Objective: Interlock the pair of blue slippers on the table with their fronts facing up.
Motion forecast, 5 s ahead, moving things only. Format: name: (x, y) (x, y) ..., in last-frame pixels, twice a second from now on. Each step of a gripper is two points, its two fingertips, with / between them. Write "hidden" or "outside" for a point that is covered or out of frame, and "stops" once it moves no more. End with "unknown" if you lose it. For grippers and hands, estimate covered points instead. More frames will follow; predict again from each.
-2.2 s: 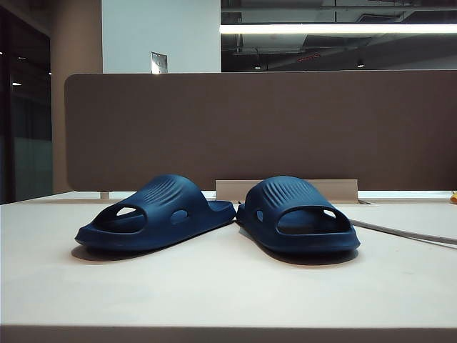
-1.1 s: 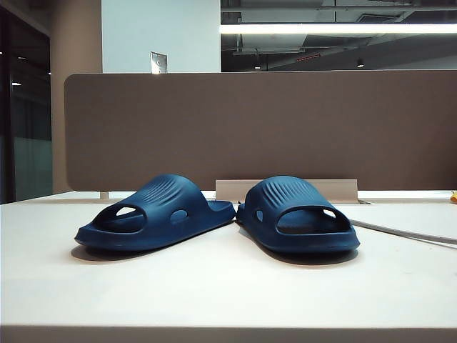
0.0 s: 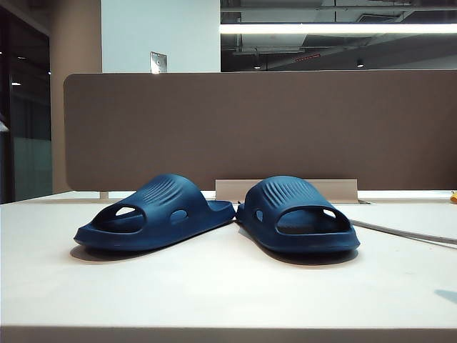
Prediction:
blue slipper: (156, 216) (156, 216) (156, 216) (156, 216) (156, 216) (156, 216) (156, 215) (158, 214) (163, 212) (166, 212) (169, 212)
robot's left gripper: outside/(1, 119) (39, 177)/(53, 160) (56, 199)/(81, 166) (57, 232)/(89, 193) (59, 235)/(92, 196) (68, 242)/(99, 204) (85, 246)/(112, 207) (91, 250)/(118, 214) (104, 237)/(111, 226) (108, 233)/(112, 228) (111, 232)/(114, 227)
robot's right gripper: outside outside outside (383, 156)/(395, 168) (350, 190)/(365, 206) (333, 192)/(359, 223) (331, 187)/(356, 217) (331, 191)/(356, 221) (331, 191)/(356, 221) (334, 199)/(359, 228) (328, 227)/(351, 257)

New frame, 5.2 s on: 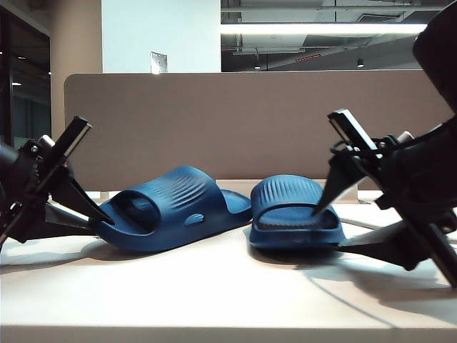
blue slipper: (293, 214) (287, 215) (284, 216) stops
robot's right gripper: (311, 219)/(331, 250) (304, 216)/(317, 239) (289, 235)/(309, 256) (274, 252)/(296, 266) (261, 238)/(282, 257) (254, 209)/(272, 232) (255, 205)/(268, 228) (253, 210)/(271, 246) (248, 220)/(268, 254) (260, 220)/(279, 257) (272, 222)/(290, 259)

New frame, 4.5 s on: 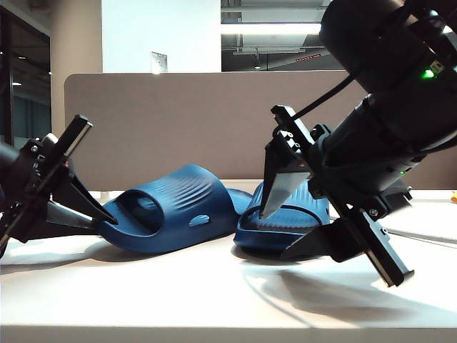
blue slipper: (174, 212) (174, 212) (175, 212) (176, 212) (176, 212) (176, 212) (179, 211) (192, 190) (189, 205) (176, 204) (156, 202)
blue slipper: (283, 217) (283, 216) (283, 216) (282, 216) (280, 215) (279, 213) (285, 210) (310, 200) (339, 199) (348, 182) (347, 167)
robot's left gripper: (114, 233)/(118, 228) (115, 233)/(119, 227) (116, 232)/(120, 227) (116, 232)/(120, 227) (117, 233)/(120, 227) (117, 233)/(120, 228) (118, 232)/(122, 227) (135, 199)/(138, 194) (122, 210)/(126, 207) (101, 209)/(106, 207) (69, 198)/(73, 197)
robot's right gripper: (261, 220)/(279, 257) (272, 222)/(290, 259) (285, 223)/(303, 258) (277, 225)/(292, 260) (271, 227)/(286, 261) (275, 241)/(278, 249) (289, 247)/(293, 253) (335, 223)/(341, 227) (392, 210)/(400, 213) (424, 184)/(430, 186) (413, 132)/(418, 133)

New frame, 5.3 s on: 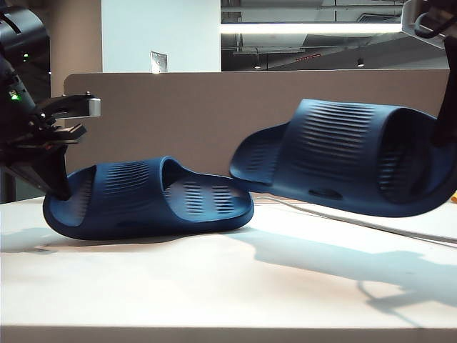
blue slipper: (144, 201) (136, 193) (126, 182) (120, 171) (130, 183) (144, 183) (149, 185) (157, 189) (162, 193) stops
blue slipper: (346, 158) (321, 153) (304, 157) (286, 168) (276, 180) (279, 190) (270, 188) (268, 194) (267, 195) (266, 195) (263, 196)
robot's left gripper: (63, 198)/(67, 199) (65, 198)/(69, 198) (30, 153)/(34, 151) (35, 147)/(38, 143) (45, 152)/(47, 149) (68, 148)/(69, 145) (73, 146)/(74, 142) (81, 162)/(83, 158) (91, 162)/(93, 159) stops
robot's right gripper: (440, 141)/(444, 143) (391, 143)/(394, 145) (392, 133)/(395, 135) (384, 160)/(386, 162) (375, 180)/(377, 181) (373, 196)/(375, 197) (347, 187)/(349, 188) (327, 204)/(329, 205) (325, 206)/(327, 206) (320, 207)/(322, 207) (314, 207)/(316, 207)

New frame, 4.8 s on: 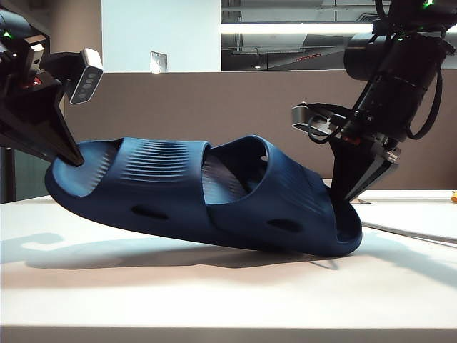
blue slipper: (164, 194) (164, 194) (166, 193) (174, 191) (177, 192) (179, 193) (184, 196) (193, 200) (202, 199) (206, 204) (206, 209)
blue slipper: (265, 196) (262, 196) (263, 195) (269, 190) (277, 192) (284, 195) (288, 195) (283, 191) (271, 183) (268, 185) (259, 185)
robot's left gripper: (92, 163)/(94, 160) (92, 163)/(94, 160) (92, 164)/(94, 161) (95, 163)/(97, 160) (97, 163)/(98, 160) (100, 163)/(101, 160) (97, 169)/(99, 166) (113, 195)/(116, 192) (131, 203)/(134, 199) (128, 217)/(138, 207) (118, 225)/(133, 211)
robot's right gripper: (318, 207)/(320, 207) (315, 208)/(318, 208) (313, 208)/(321, 209) (313, 199)/(328, 202) (318, 197)/(337, 201) (334, 174)/(352, 179) (355, 142)/(374, 150) (340, 95)/(358, 109) (323, 58)/(340, 77) (317, 57)/(333, 76) (318, 58)/(334, 77)

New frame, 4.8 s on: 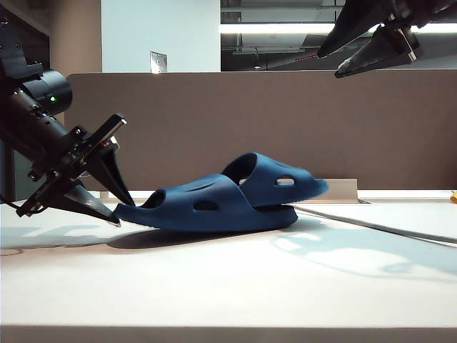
robot's left gripper: (122, 222)/(137, 208) (102, 226)/(125, 208) (63, 112)/(84, 94) outside outside outside outside outside outside outside outside
robot's right gripper: (317, 57)/(333, 76) (318, 59)/(334, 78) (322, 41)/(338, 61) outside outside outside outside outside outside outside outside

